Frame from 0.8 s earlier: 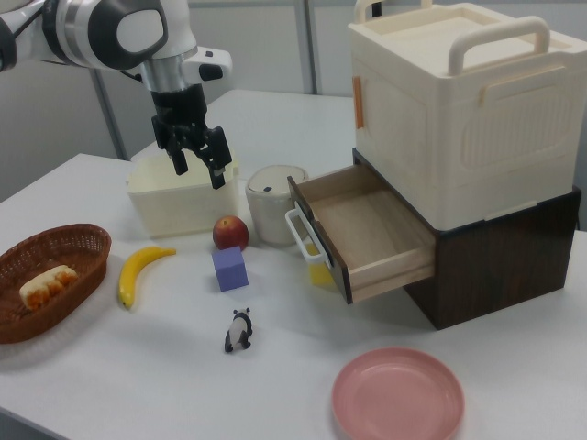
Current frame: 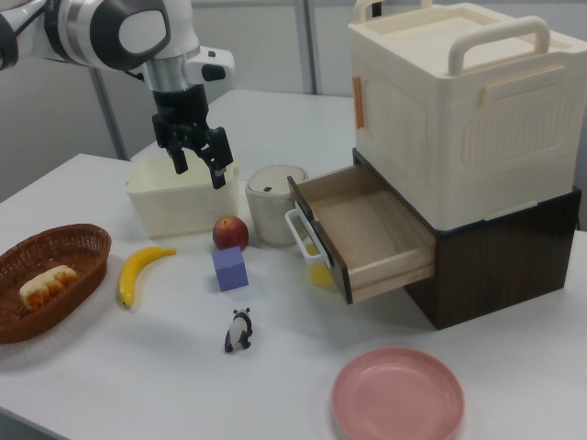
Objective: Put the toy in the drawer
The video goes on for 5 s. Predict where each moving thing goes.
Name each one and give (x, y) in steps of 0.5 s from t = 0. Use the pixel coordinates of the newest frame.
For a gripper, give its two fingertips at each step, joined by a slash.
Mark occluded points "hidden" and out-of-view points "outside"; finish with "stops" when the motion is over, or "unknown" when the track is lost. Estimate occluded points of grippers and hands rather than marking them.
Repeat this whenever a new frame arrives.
black and white panda toy: (238, 331) (238, 331) (238, 331) (238, 331) (238, 331) (238, 331) (238, 331) (238, 331) (239, 330) (241, 328) (245, 318)
gripper: (219, 186)/(184, 173) (220, 186)/(181, 177) (211, 209)/(168, 202) (221, 240)/(178, 236) (235, 273)/(193, 270) (244, 296)/(202, 295) (253, 314)/(211, 313) (261, 326)/(219, 326) (254, 332)/(233, 332) (253, 331)/(237, 331) (256, 322)/(240, 322)

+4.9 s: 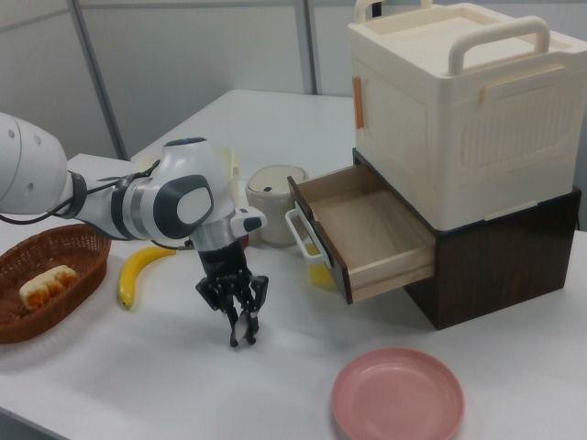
black and white panda toy: (243, 326) (252, 279) (260, 232) (275, 196) (308, 194) (334, 197) (340, 209) (347, 220) stops
gripper: (254, 328)/(238, 328) (256, 276)/(242, 276) (254, 223)/(241, 221) (282, 193)/(268, 189) (315, 192)/(302, 185) (347, 203)/(334, 195) (359, 209)/(346, 202) (360, 218)/(347, 211) (362, 220)/(345, 212) (364, 218)/(335, 203) (287, 170)/(250, 156)

